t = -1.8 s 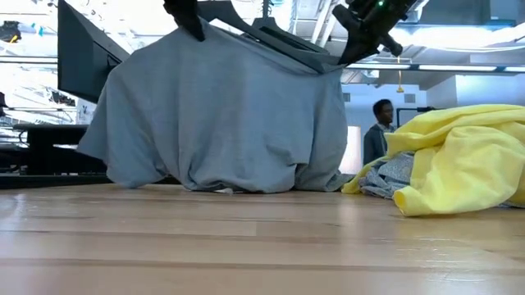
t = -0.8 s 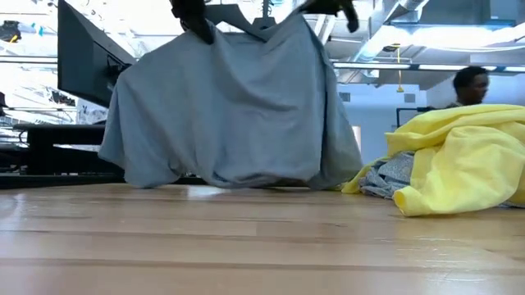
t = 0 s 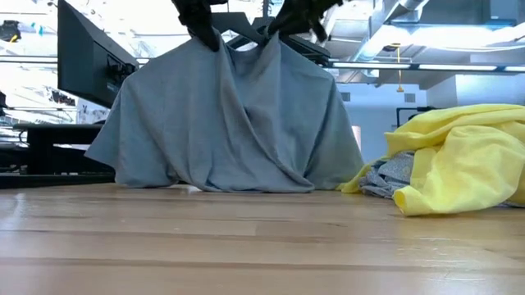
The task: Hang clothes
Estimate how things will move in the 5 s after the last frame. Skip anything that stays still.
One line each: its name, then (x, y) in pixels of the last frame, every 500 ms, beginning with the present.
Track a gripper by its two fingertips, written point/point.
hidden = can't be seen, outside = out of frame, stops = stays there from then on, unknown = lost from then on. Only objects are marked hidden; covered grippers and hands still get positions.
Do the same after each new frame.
gray t-shirt: (230, 120) (230, 119) (230, 118) (238, 118) (247, 117) (254, 117) (255, 116) (257, 116) stops
black hanger: (230, 49) (230, 48) (231, 45) (238, 48) (246, 50) (252, 51) (250, 48) (251, 51) (252, 54) stops
robot's left gripper: (216, 51)/(216, 50) (216, 49)/(215, 48) (215, 48)/(214, 47) (207, 53)/(206, 49) (194, 56)/(193, 51) (210, 51)/(210, 47) (222, 39)/(223, 35) (224, 36)/(226, 32) (213, 44)/(213, 42) (189, 23)/(191, 20) (197, 65)/(198, 62)
robot's right gripper: (270, 30)/(273, 34) (319, 52)/(320, 56) (296, 63)/(296, 67) (295, 59)/(295, 61) (300, 47)/(300, 48) stops

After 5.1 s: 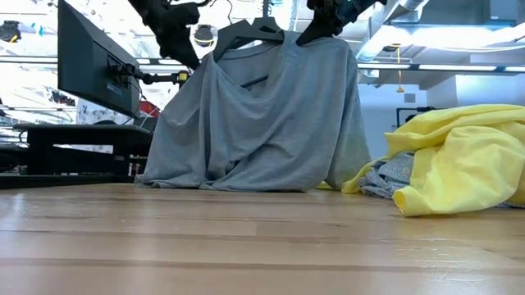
gray t-shirt: (259, 117) (263, 110) (264, 104) (262, 100) (254, 94) (240, 77) (240, 75) (240, 73) (237, 78) (234, 88) (247, 86)
black hanger: (253, 56) (257, 48) (259, 38) (259, 29) (256, 16) (256, 2) hidden hidden hidden (267, 4) hidden
robot's left gripper: (198, 69)/(200, 66) (206, 91)/(208, 88) (204, 99)/(205, 96) (205, 67)/(206, 65) (203, 42)/(203, 41) outside outside outside outside outside outside
robot's right gripper: (298, 43)/(298, 45) (299, 37)/(299, 38) (309, 23)/(309, 25) (306, 14)/(306, 16) (305, 17)/(305, 22) (313, 5)/(314, 12) outside outside/(322, 6) outside outside (340, 9)/(338, 18)

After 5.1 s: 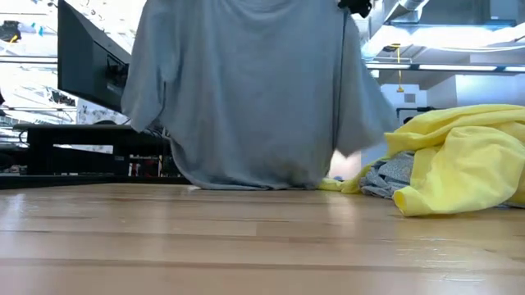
gray t-shirt: (251, 85) (246, 87) (243, 92) (217, 116) (192, 141) (179, 159) (185, 167) (191, 175) stops
black hanger: hidden hidden hidden hidden hidden (220, 122) (212, 150) (205, 178) (202, 189) stops
robot's left gripper: outside outside (195, 4)/(195, 3) (175, 38)/(175, 37) (162, 70)/(162, 70) (171, 62)/(165, 59) (194, 56)/(199, 47) (208, 101)/(209, 93) (216, 82)/(218, 77) (211, 78)/(215, 73) (208, 80)/(214, 74)
robot's right gripper: (338, 8)/(336, 16) (324, 8)/(323, 15) (333, 12)/(332, 19) outside/(343, 6) outside/(339, 1) outside/(339, 1) (331, 27)/(330, 35) (320, 74)/(322, 79) (296, 23)/(300, 26) (307, 31)/(315, 25) (303, 50)/(311, 41)

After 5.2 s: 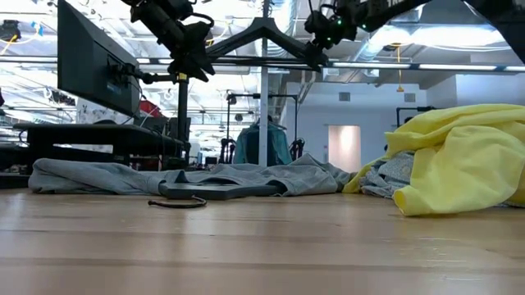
robot's right gripper: (304, 52)/(311, 43) (309, 47)/(310, 45) (321, 34)/(327, 32) (330, 62)/(336, 68) (316, 57)/(322, 63) (307, 54)/(311, 62) (306, 50)/(309, 57) (309, 52)/(310, 54) (308, 42)/(308, 43) (305, 40)/(305, 40) (299, 37)/(299, 38)

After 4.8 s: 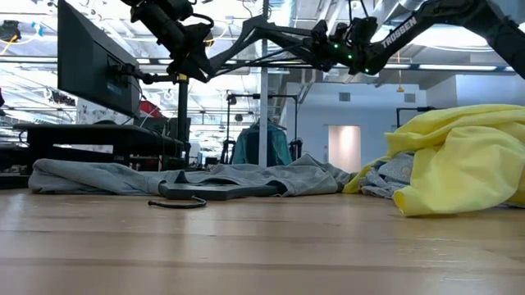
black hanger: (262, 39) (246, 35) (229, 48) (184, 91) (170, 152) (135, 169) stops
robot's left gripper: (208, 80)/(213, 75) (207, 79)/(213, 74) (193, 44)/(198, 39) (182, 31)/(187, 25) (182, 35)/(186, 30) (185, 32)/(188, 28) (195, 37)/(199, 32) (196, 49)/(203, 44) stops
robot's right gripper: (303, 39)/(303, 40) (290, 33)/(290, 34) (275, 37)/(275, 38) (254, 80)/(254, 81) (260, 127)/(264, 134) (278, 57)/(281, 65) (297, 50)/(298, 56) (283, 55)/(283, 61) (285, 57)/(286, 68) (290, 59)/(290, 70) (291, 64)/(291, 66)

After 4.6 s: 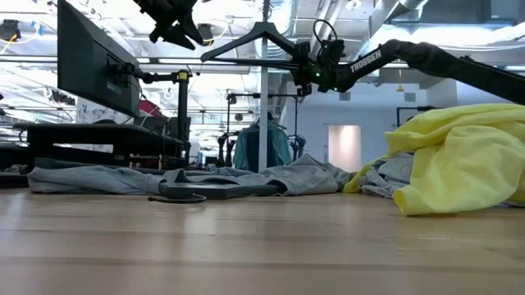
robot's right gripper: (290, 60)/(290, 69) (292, 64)/(292, 64) (290, 59)/(289, 64) (293, 59)/(293, 70) (299, 56)/(299, 65) (299, 59)/(299, 60) (296, 58)/(295, 59) (291, 61)/(291, 62) (288, 55)/(288, 56) (292, 61)/(292, 62) (289, 58)/(289, 64)

